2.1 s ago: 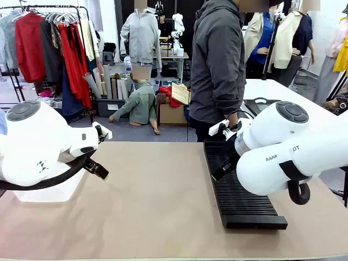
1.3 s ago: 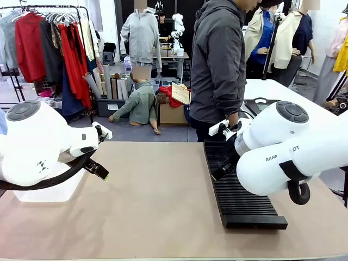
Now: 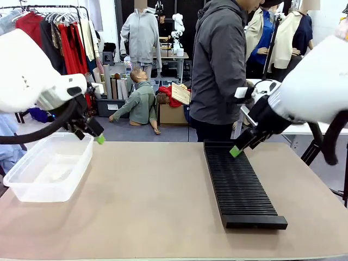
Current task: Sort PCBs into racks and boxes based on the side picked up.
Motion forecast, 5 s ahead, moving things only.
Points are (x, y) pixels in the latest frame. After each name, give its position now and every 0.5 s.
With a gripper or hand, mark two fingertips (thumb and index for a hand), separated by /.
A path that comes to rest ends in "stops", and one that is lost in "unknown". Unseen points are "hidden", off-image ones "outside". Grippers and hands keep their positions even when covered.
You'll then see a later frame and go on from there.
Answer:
green circuit board: hidden hidden (242, 109) (196, 112) (157, 116) (147, 123) (148, 119) (149, 115) (150, 114) (149, 117) (148, 121)
green circuit board: hidden hidden (243, 101) (217, 106) (187, 114) (179, 122) stops
black tray: (271, 110) (261, 107) (244, 105) (210, 109) (175, 114) (164, 122) (164, 124) (163, 125) (163, 125) stops
hand on the left: outside outside (234, 111)/(229, 115) (178, 109)/(175, 115) (141, 111)/(135, 116) (156, 119)/(138, 121) (153, 114)/(144, 114) (150, 109)/(150, 108) (149, 107)/(153, 105) (148, 110)/(152, 106) (148, 112)/(150, 108)
hand on the right: outside outside (245, 95)/(250, 94) (233, 100)/(235, 103) (207, 110)/(210, 116) (202, 119)/(204, 125) (200, 118)/(203, 124) (199, 117)/(201, 123) stops
robot's left gripper: (103, 143)/(85, 139) (97, 126)/(85, 131) (73, 103)/(66, 116) (53, 103)/(51, 117) (47, 104)/(46, 119) (49, 103)/(47, 117) (50, 105)/(48, 119) (51, 106)/(50, 120) (52, 106)/(50, 121) stops
robot's right gripper: (250, 148)/(233, 154) (251, 141)/(243, 139) (261, 140)/(268, 125) (281, 142)/(289, 121) (281, 135)/(292, 112) (282, 139)/(293, 114) stops

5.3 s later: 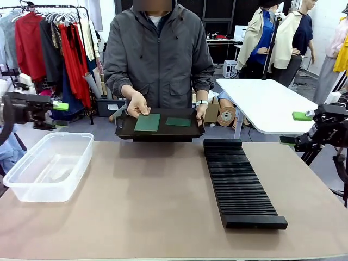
green circuit board: (147, 122) (147, 125) (147, 129) (146, 131) (143, 131) stops
hand on the left: (147, 114)/(150, 109) (147, 117)/(149, 111) (147, 119)/(149, 113) (146, 121)/(148, 115) (143, 122)/(146, 115) (143, 123)/(145, 116) (142, 123)/(146, 117) (142, 122)/(146, 116) (142, 122)/(145, 115) (142, 122)/(145, 116) (142, 118)/(144, 115)
hand on the right: (198, 117)/(200, 125) (199, 119)/(200, 126) (200, 121)/(201, 128) (201, 122)/(202, 130) (202, 122)/(203, 130) (202, 122)/(203, 131) (202, 122)/(203, 131) (202, 123)/(203, 132) (201, 123)/(202, 132) (199, 122)/(201, 130) (198, 120)/(200, 128)
robot's left gripper: (67, 109)/(67, 123) (96, 116)/(96, 131) (112, 119)/(112, 135) (121, 120)/(122, 137) (127, 121)/(129, 138) (137, 121)/(140, 137) (143, 126)/(145, 137) (145, 129)/(145, 133) stops

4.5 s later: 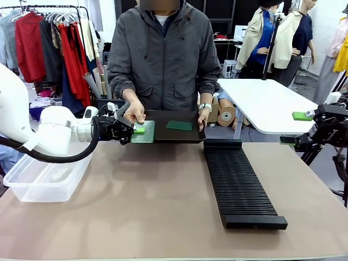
green circuit board: (142, 132) (142, 132) (142, 132) (142, 132) (142, 132) (132, 124) (101, 123) (71, 132) (59, 140) (58, 148) (60, 154)
hand on the left: (142, 122)/(145, 116) (142, 118)/(144, 115) (120, 113)/(115, 116) (120, 115)/(116, 119) (121, 115)/(117, 119) (122, 116)/(118, 120) (125, 120)/(120, 123) (129, 119)/(124, 122) (126, 119)/(121, 122) (124, 120)/(119, 123) (123, 121)/(118, 124)
hand on the right: (199, 122)/(201, 130) (198, 120)/(200, 128) (195, 118)/(197, 126) (195, 116)/(197, 124) (196, 116)/(198, 124) (197, 117)/(199, 125) (202, 120)/(203, 127) (206, 120)/(207, 128) (203, 121)/(205, 128) stops
robot's left gripper: (145, 132)/(145, 132) (145, 132)/(145, 132) (145, 132)/(145, 132) (145, 132)/(145, 132) (145, 132)/(145, 132) (135, 124)/(135, 125) (103, 123)/(103, 124) (73, 131)/(72, 132) (61, 143)/(60, 143) (61, 145)/(60, 146) (63, 156)/(62, 156)

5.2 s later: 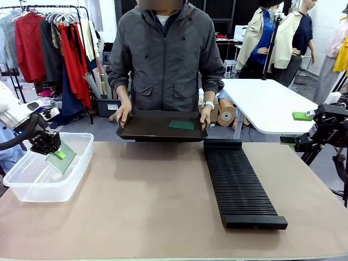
green circuit board: (61, 157) (63, 162) (65, 165) (66, 170) (65, 173) stops
green circuit board: (182, 125) (183, 125) (183, 125) (183, 125) (183, 125) (182, 126) (181, 123) (184, 124) (180, 121) (176, 116) (170, 118)
hand on the right: (202, 122)/(203, 129) (202, 122)/(205, 129) (202, 123)/(206, 128) (185, 120)/(195, 125) (174, 120)/(189, 125) (173, 121)/(196, 126) (180, 120)/(195, 125) (183, 120)/(181, 116) (181, 116)/(176, 110) (176, 109)/(171, 104) (169, 111)/(164, 106)
robot's left gripper: (63, 158)/(63, 158) (65, 162)/(64, 163) (69, 166)/(68, 166) (69, 158)/(60, 162) (67, 146)/(50, 152) (65, 142)/(48, 147) (65, 144)/(48, 149) (66, 144)/(49, 150) (73, 132)/(61, 143) (73, 117)/(68, 132) (71, 103)/(72, 121)

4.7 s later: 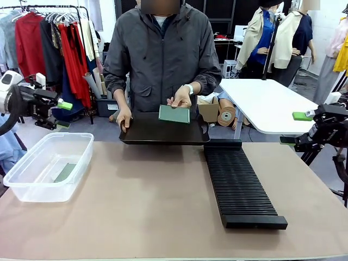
green circuit board: (175, 114) (167, 121) (165, 122) (165, 119) (166, 116) (168, 118) (170, 120) (171, 122) (172, 122) stops
hand on the right: (173, 107)/(169, 102) (166, 113)/(161, 108) (163, 114)/(158, 109) (164, 111)/(159, 107) (164, 108)/(160, 104) (166, 110)/(162, 106) (168, 113)/(164, 108) (169, 114)/(165, 110) (170, 115)/(166, 111) stops
robot's left gripper: (72, 108)/(70, 124) (70, 103)/(73, 121) (68, 101)/(74, 120) stops
robot's right gripper: (280, 140)/(293, 116) (280, 140)/(293, 116) (280, 140)/(293, 116) (280, 140)/(293, 116) (280, 140)/(292, 116) (258, 123)/(267, 101) (236, 121)/(240, 100) (225, 124)/(227, 104) (215, 129)/(216, 111) (203, 129)/(204, 111) (197, 130)/(198, 113)

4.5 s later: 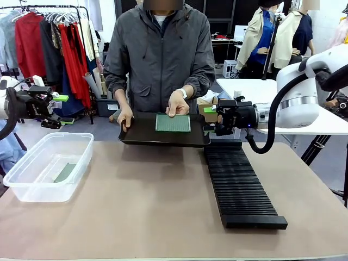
black tray: (164, 130) (164, 130) (164, 131) (163, 132) (162, 132) (162, 132) (160, 131) (160, 131) (160, 131) (156, 129) (154, 127)
hand on the left: (128, 127)/(120, 126) (127, 127)/(120, 126) (127, 127)/(119, 127) (127, 127)/(119, 127) (126, 127)/(119, 126) (126, 127)/(118, 126) (125, 127)/(117, 126) (125, 126)/(117, 126) (124, 126)/(116, 126) (121, 125)/(113, 124) (119, 124)/(111, 123)
hand on the right: (171, 116)/(167, 111) (171, 117)/(167, 112) (171, 117)/(167, 113) (171, 118)/(167, 113) (170, 117)/(166, 113) (170, 117)/(165, 113) (167, 116)/(163, 112) (167, 117)/(163, 112) (167, 117)/(163, 112) (184, 114)/(185, 116) (193, 113)/(196, 120)
robot's right gripper: (203, 129)/(204, 111) (197, 130)/(198, 113) (188, 131)/(189, 114) (183, 131)/(183, 115) (180, 129)/(180, 117) (177, 125)/(177, 121) (174, 123)/(174, 122) stops

